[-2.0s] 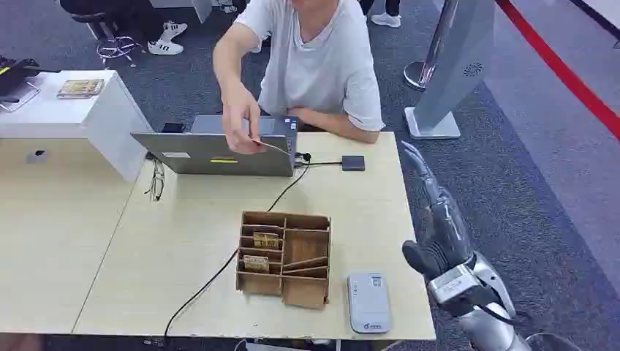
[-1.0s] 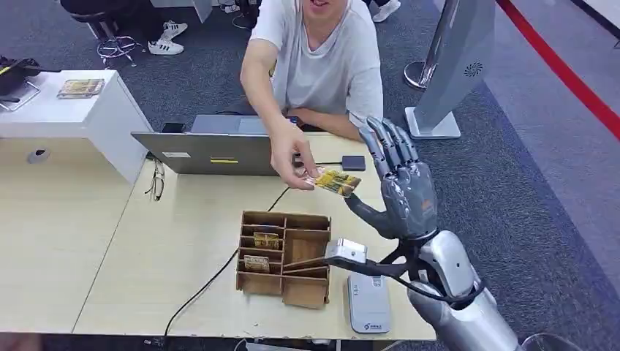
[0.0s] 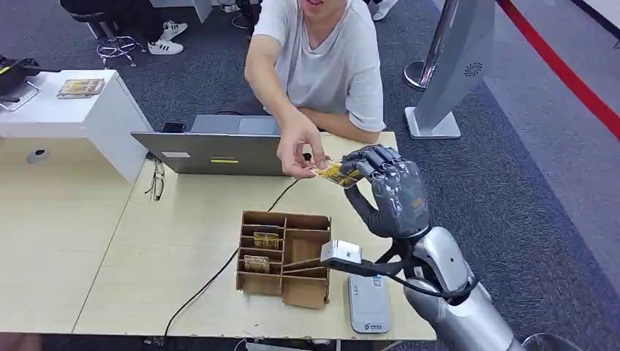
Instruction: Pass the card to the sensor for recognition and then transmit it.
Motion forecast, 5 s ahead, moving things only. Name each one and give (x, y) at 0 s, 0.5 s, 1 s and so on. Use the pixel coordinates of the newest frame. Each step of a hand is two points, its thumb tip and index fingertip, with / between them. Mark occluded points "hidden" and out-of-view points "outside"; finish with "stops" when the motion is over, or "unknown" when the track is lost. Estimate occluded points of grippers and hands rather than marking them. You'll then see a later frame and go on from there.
yellow printed card: (335, 174) (332, 182) (334, 202) (342, 239) (350, 276) (358, 301) (365, 305) (371, 310) (374, 301) (366, 303) (366, 301)
robot hand: (349, 189)/(342, 170) (346, 188)/(339, 177) (347, 202)/(340, 194) (356, 235)/(348, 227) (364, 269)/(356, 260) (371, 291)/(363, 280) (376, 296)/(369, 283) (382, 302)/(375, 285) (386, 296)/(376, 279) (378, 296)/(369, 280) (376, 295)/(367, 279)
human hand on the left: (323, 166)/(313, 175) (306, 63)/(318, 76) (280, 3)/(300, 16) (241, 7)/(249, 13) (202, 10)/(197, 10) (185, 28)/(173, 24) (202, 66)/(188, 66) (219, 105)/(203, 108) (226, 115)/(211, 116) stops

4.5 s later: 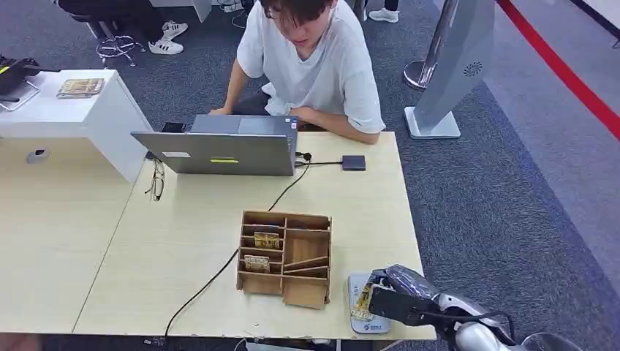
yellow printed card: (366, 303) (366, 301) (366, 299) (361, 299) (352, 299) (343, 300) (337, 293) (332, 284) (328, 259) (327, 228) (323, 207)
robot hand: (378, 296)/(369, 280) (376, 295)/(367, 279) (374, 293)/(365, 279) (369, 293)/(360, 278) (361, 292)/(354, 279) (354, 292)/(347, 279) (352, 283)/(344, 274) (352, 271)/(342, 267) (354, 247)/(342, 243) (355, 221)/(344, 214) (348, 204)/(338, 197)
human hand on the left: (226, 115)/(211, 116) (226, 115)/(211, 116) (226, 115)/(211, 116) (226, 115)/(211, 116) (226, 115)/(211, 116) (226, 115)/(211, 116) (236, 90)/(232, 105) (248, 59)/(258, 90) (263, 107)/(289, 142) (277, 163)/(313, 186) (283, 190)/(323, 206)

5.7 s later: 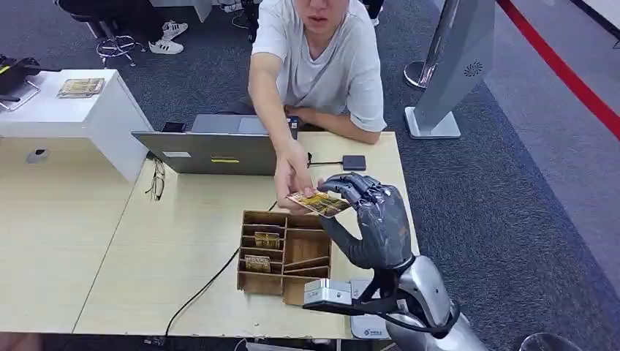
yellow printed card: (319, 203) (277, 115) (265, 87) (273, 97) (276, 95) (278, 95) (279, 96) stops
robot hand: (324, 218)/(319, 187) (310, 231)/(322, 172) (310, 254)/(332, 176) (317, 282)/(346, 192) (351, 314)/(351, 224) (360, 329)/(344, 243) (356, 339)/(331, 257) (350, 346)/(321, 263) (345, 350)/(314, 263) (320, 335)/(306, 254) (292, 298)/(295, 229)
human hand on the left: (308, 192)/(308, 207) (265, 105)/(270, 119) (256, 79)/(258, 88) (268, 93)/(263, 97) (273, 96)/(268, 107) (282, 91)/(270, 106) (288, 90)/(270, 104) (285, 87)/(268, 103) (283, 86)/(269, 101) (290, 94)/(274, 104) (289, 93)/(272, 105)
human hand on the right: (289, 110)/(287, 116) (285, 108)/(285, 115) (282, 100)/(279, 109) (281, 90)/(270, 101) (277, 94)/(269, 106) (274, 97)/(270, 109) (272, 98)/(271, 111) (273, 96)/(272, 110) (273, 96)/(273, 110) (273, 102)/(274, 112) (272, 105)/(274, 112)

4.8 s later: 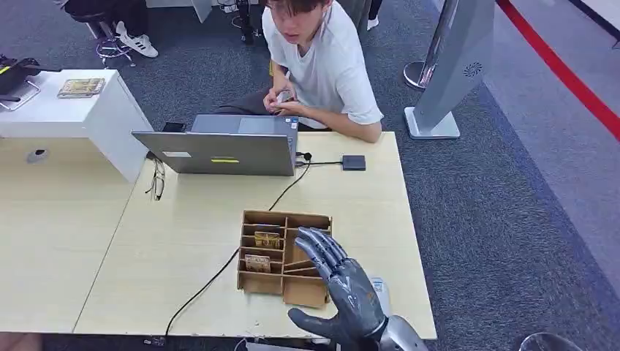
robot hand: (291, 313)/(296, 240) (294, 274)/(294, 211) (304, 259)/(297, 199) (307, 249)/(300, 191) (310, 250)/(302, 192) (312, 252)/(304, 193) (316, 253)/(308, 196) (317, 256)/(309, 199) (317, 253)/(310, 208) (316, 246)/(313, 222) (315, 241)/(313, 229)

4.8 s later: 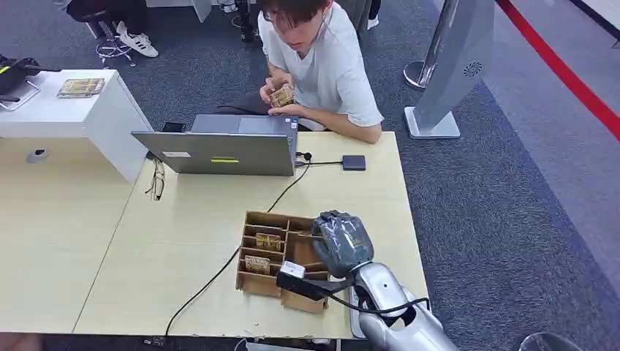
yellow hotel card: (309, 236) (302, 232) (295, 228) (289, 224) (295, 227) (304, 234) (311, 238) (301, 226) (287, 213) (272, 199) (251, 179)
robot hand: (316, 242)/(314, 230) (313, 239)/(311, 227) (311, 237)/(307, 223) (308, 234)/(304, 220) (318, 240)/(314, 225) (332, 249)/(328, 233) (339, 252)/(335, 236) (329, 239)/(325, 226) (312, 225)/(308, 213) (296, 210)/(291, 200) (277, 217)/(283, 187)
human hand on the left: (286, 84)/(268, 97) (287, 88)/(269, 100) (288, 91)/(269, 103) (289, 95)/(269, 107) (275, 85)/(269, 107) (269, 102)/(278, 127) (275, 143)/(296, 164) (275, 159)/(300, 175) (268, 165)/(292, 174) (261, 172)/(283, 172) (241, 162)/(264, 160)

